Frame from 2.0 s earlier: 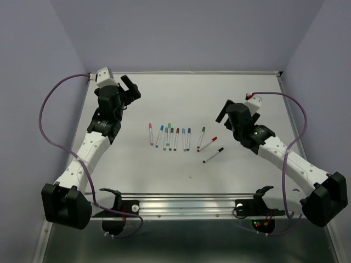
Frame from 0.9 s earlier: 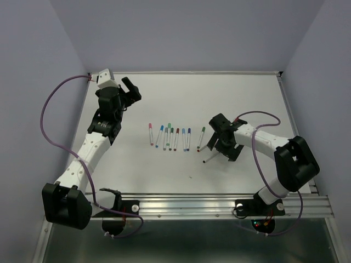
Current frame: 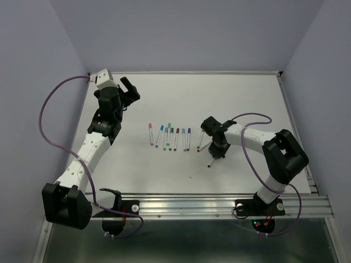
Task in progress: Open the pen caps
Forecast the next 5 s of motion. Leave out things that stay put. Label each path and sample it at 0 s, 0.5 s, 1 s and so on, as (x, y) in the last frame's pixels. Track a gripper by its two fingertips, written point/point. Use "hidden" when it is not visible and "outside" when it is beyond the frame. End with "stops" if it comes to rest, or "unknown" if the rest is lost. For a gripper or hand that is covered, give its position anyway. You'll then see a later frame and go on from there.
white marker with black end: (215, 157) (206, 142) (189, 130) (181, 121) (178, 119) (178, 118) (179, 117) (184, 132) (198, 126) (221, 117) (229, 118)
black pen cap: hidden (204, 129) (185, 119) (178, 111) hidden hidden hidden hidden hidden hidden (132, 111)
robot's left gripper: (117, 95)/(134, 87) (120, 96)/(137, 89) (162, 100)/(173, 101) (173, 102)/(182, 105) (177, 105)/(182, 106) (179, 104)/(179, 105) (180, 103)/(181, 103) (150, 81)/(151, 81) (135, 82)/(137, 81) (131, 107)/(133, 107) (129, 108)/(133, 107)
robot's right gripper: (215, 157)/(215, 157) (209, 144)/(209, 144) (186, 129)/(186, 129) (178, 120)/(178, 120) (176, 118)/(176, 118) (175, 116)/(175, 116) (173, 115)/(175, 114) (178, 132)/(179, 131) (193, 124)/(195, 124) (226, 117)/(228, 117) (233, 117)/(234, 117)

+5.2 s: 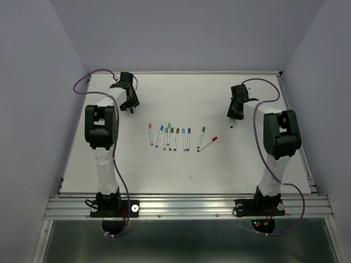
white marker with red end: (207, 145) (207, 145) (207, 145) (207, 145) (207, 145) (209, 146) (210, 143) (200, 132) (182, 121) (178, 116) (176, 114)
red pen cap: (214, 139) (214, 139) (214, 139) (214, 139) hidden hidden hidden hidden (178, 109) (176, 106) hidden
robot's left gripper: (127, 110)/(135, 107) (123, 108)/(138, 103) (116, 96)/(132, 89) (117, 100)/(133, 93) (116, 100)/(132, 93) (116, 101)/(132, 94) (115, 102)/(131, 95) (144, 95)/(156, 94) (170, 98)/(179, 101) (175, 100)/(182, 103) (178, 101)/(179, 101)
robot's right gripper: (231, 116)/(235, 118) (226, 109)/(242, 114) (205, 124)/(222, 131) (203, 135)/(218, 143) (206, 142)/(218, 149) (207, 144)/(213, 147) (211, 146)/(211, 146) (195, 121)/(195, 121) (179, 120)/(179, 120) (176, 115)/(176, 115) (174, 113)/(174, 113)

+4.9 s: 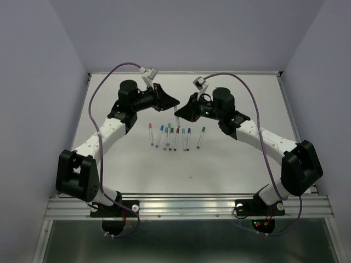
white marker with red end: (177, 114) (176, 113) (175, 120) (179, 136) (194, 126) (220, 119) (222, 119) (224, 119) stops
robot's left gripper: (178, 101)/(179, 101) (177, 100)/(178, 100) (173, 97)/(175, 97) (144, 68)/(145, 68) (134, 91)/(136, 91) (126, 108)/(128, 107) (126, 113)/(129, 111) (123, 113)/(132, 109) (119, 101)/(133, 94) (120, 101)/(136, 94) (119, 96)/(135, 89)
robot's right gripper: (174, 113)/(174, 113) (172, 113)/(173, 112) (172, 112)/(172, 112) (175, 140)/(175, 140) (198, 118)/(199, 118) (219, 117)/(220, 117) (221, 115)/(221, 116) (223, 118)/(224, 118) (226, 116)/(229, 116) (224, 115)/(230, 116) (199, 116)/(216, 117)

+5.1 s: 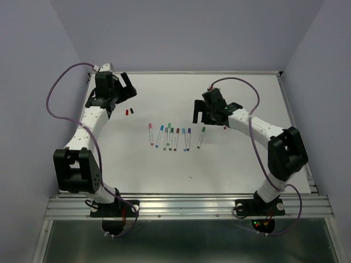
white marker with green end: (201, 138) (201, 139) (201, 140) (201, 140) (186, 116) (181, 116) (179, 113) (177, 114) (175, 131) (180, 141) (194, 131)
green pen cap: (203, 129) hidden hidden hidden (181, 105) (176, 105) (175, 102) hidden hidden hidden hidden
robot's left gripper: (119, 97)/(135, 90) (120, 99)/(136, 93) (121, 99)/(136, 92) (124, 98)/(139, 92) (166, 99)/(177, 100) (172, 97)/(182, 99) (177, 98)/(181, 99) (177, 100)/(179, 100) (166, 93)/(168, 92) (143, 78)/(145, 77) (134, 107)/(136, 106)
robot's right gripper: (195, 120)/(212, 122) (196, 135)/(210, 137) (201, 137)/(204, 138) (201, 138)/(202, 138) (182, 115)/(183, 114) (177, 115)/(178, 114) (176, 111)/(177, 111) (174, 113)/(174, 113) (173, 133)/(174, 133) (176, 143)/(177, 142) (201, 120)/(202, 120)

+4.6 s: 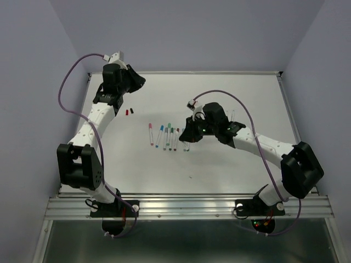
white marker with green end: (181, 138) (196, 130) (208, 123) (215, 119) (222, 116) stops
robot's left gripper: (142, 80)/(144, 79) (133, 110)/(136, 109) (129, 114)/(135, 112) (126, 115)/(139, 110) (126, 101)/(141, 95) (127, 103)/(142, 97) stops
robot's right gripper: (179, 138)/(180, 138) (202, 120)/(204, 120) (207, 121)/(208, 121) (212, 119)/(214, 119) (220, 111)/(221, 112) (222, 115)/(223, 115) (221, 115)/(225, 115) (210, 112)/(224, 114) (187, 126)/(204, 126) (188, 134)/(205, 133) (188, 138)/(201, 137)

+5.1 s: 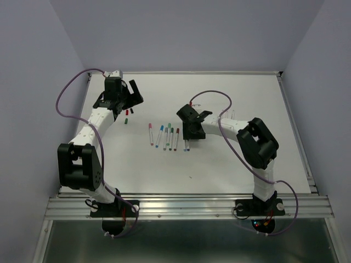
white marker with purple cap: (189, 139) (194, 140) (188, 128) (178, 119) (177, 115) (176, 114) (176, 114) (169, 105) (158, 87) (163, 93) (169, 102)
robot's left gripper: (126, 104)/(142, 98) (127, 104)/(142, 98) (143, 102)/(156, 98) (168, 100)/(179, 100) (171, 100)/(180, 100) (174, 100)/(179, 100) (176, 100)/(176, 100) (171, 99)/(172, 99) (150, 67)/(151, 67) (156, 82)/(157, 82) (166, 88)/(168, 88)
robot's right gripper: (188, 138)/(198, 138) (194, 139)/(194, 139) (187, 126)/(187, 126) (175, 117)/(176, 117) (174, 113)/(174, 112) (173, 112)/(174, 112) (174, 112)/(175, 111) (171, 115)/(171, 115) (169, 154)/(169, 154) (165, 126)/(178, 117) (161, 106)/(167, 103)

